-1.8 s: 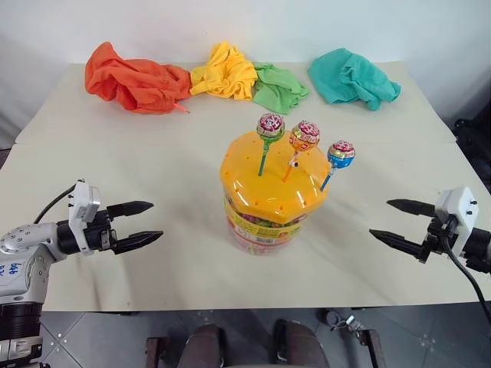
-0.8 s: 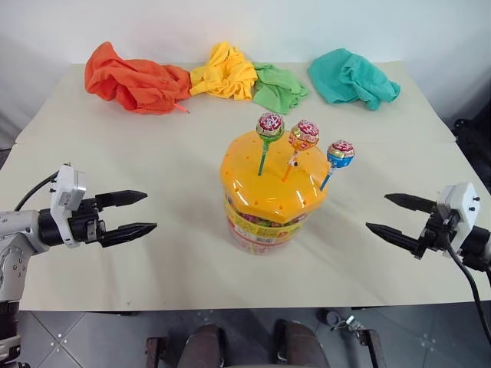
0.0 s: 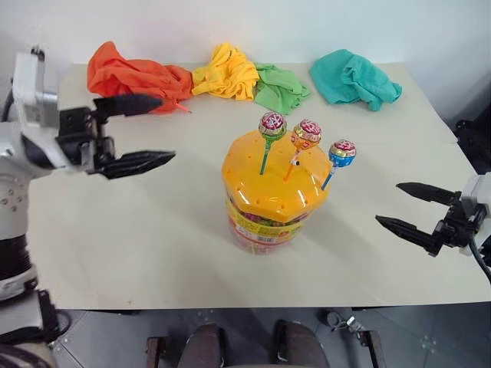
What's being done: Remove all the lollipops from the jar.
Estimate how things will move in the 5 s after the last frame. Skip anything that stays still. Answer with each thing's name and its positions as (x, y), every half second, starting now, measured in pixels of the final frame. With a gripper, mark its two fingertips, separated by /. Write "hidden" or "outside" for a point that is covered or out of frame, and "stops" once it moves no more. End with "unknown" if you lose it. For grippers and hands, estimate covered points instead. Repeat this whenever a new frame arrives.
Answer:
green lollipop: (269, 136) (269, 136) (269, 136) (275, 130) (272, 28) (224, 108) (177, 189) (169, 210) stops
orange lollipop: (302, 144) (302, 144) (302, 144) (303, 133) (289, 135) stops
left gripper: (163, 102)/(176, 154) (242, 127)/(230, 182) (272, 123)/(261, 172) (276, 142)/(275, 149) (277, 48)/(278, 54) (226, 121)/(227, 126) (176, 195)/(177, 198) (171, 176)/(180, 191) (201, 120)/(210, 157) (246, 127)/(239, 171) (287, 136)/(269, 185)
right gripper: (396, 186)/(375, 217) (405, 167)/(381, 204) (408, 160)/(381, 197) (412, 159)/(383, 197) (408, 157)/(378, 195) (384, 171)/(361, 209) (361, 184)/(344, 223) (368, 180)/(351, 219) (385, 167)/(364, 207) (387, 159)/(363, 201) (388, 153)/(361, 196)

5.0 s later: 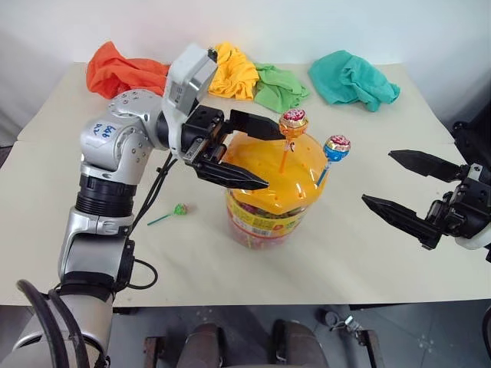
orange lollipop: (291, 133) (291, 133) (293, 90) (270, 30) (203, 98) (136, 166) (116, 189) stops
blue lollipop: (333, 155) (333, 155) (333, 155) (333, 155) (333, 155) (333, 155) (333, 155) (333, 155) (333, 155) (336, 147) (380, 112)
left gripper: (287, 136)/(269, 185) (302, 135)/(288, 172) (309, 96)/(303, 117) (282, 44)/(282, 50) (210, 107)/(223, 117) (138, 170)/(163, 183) (120, 182)/(146, 202) (151, 161)/(162, 192) (181, 141)/(177, 182) (191, 144)/(182, 189) (192, 144)/(182, 191)
right gripper: (388, 153)/(361, 196) (384, 156)/(358, 198) (383, 157)/(357, 198) (385, 156)/(358, 197) (374, 169)/(352, 210) (362, 181)/(346, 223) (352, 178)/(338, 221) (336, 162)/(323, 209) (319, 145)/(308, 197) (312, 145)/(309, 166) (358, 117)/(356, 122)

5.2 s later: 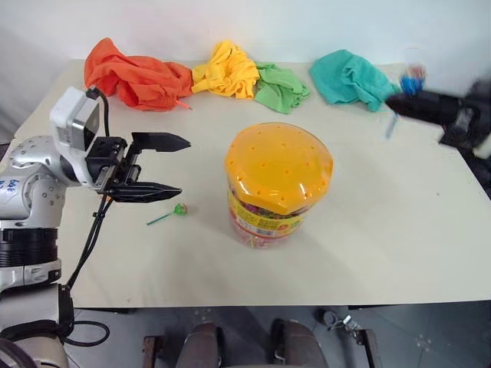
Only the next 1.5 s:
blue lollipop: (407, 93) (384, 204) (362, 209) (358, 214)
left gripper: (191, 144)/(182, 191) (173, 160)/(167, 203) (167, 175)/(163, 215) (158, 163)/(164, 192)
right gripper: (387, 99)/(385, 103) (374, 204)/(372, 206) (379, 209)/(357, 212) (377, 172)/(358, 204)

